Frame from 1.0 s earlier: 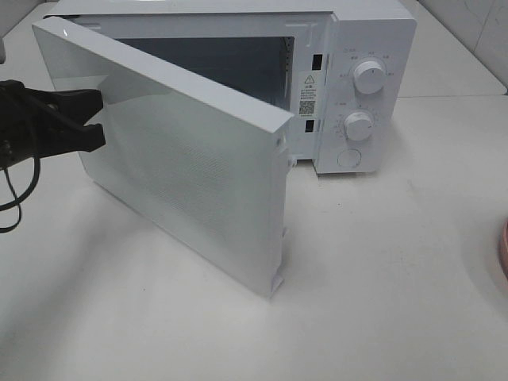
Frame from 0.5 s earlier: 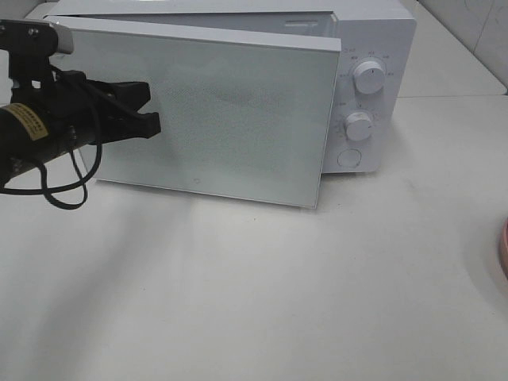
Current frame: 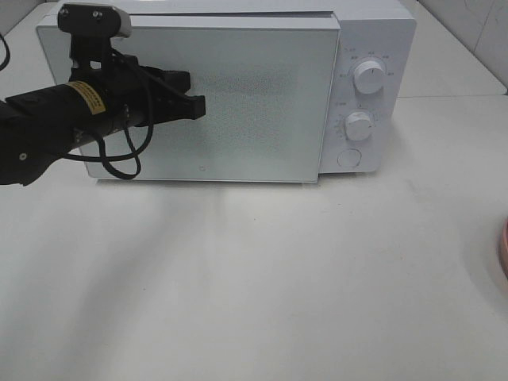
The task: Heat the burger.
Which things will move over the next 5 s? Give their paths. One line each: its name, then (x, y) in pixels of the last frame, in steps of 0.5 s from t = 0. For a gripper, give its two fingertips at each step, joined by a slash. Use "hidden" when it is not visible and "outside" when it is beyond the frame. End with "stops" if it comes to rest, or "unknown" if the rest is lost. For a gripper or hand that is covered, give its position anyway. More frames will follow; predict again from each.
black robot gripper: (204, 106)/(189, 81) (254, 108)/(239, 80) (286, 107)/(269, 79) (285, 132)/(275, 105) (233, 176)/(233, 141) (124, 227)/(135, 179) outside outside outside outside outside

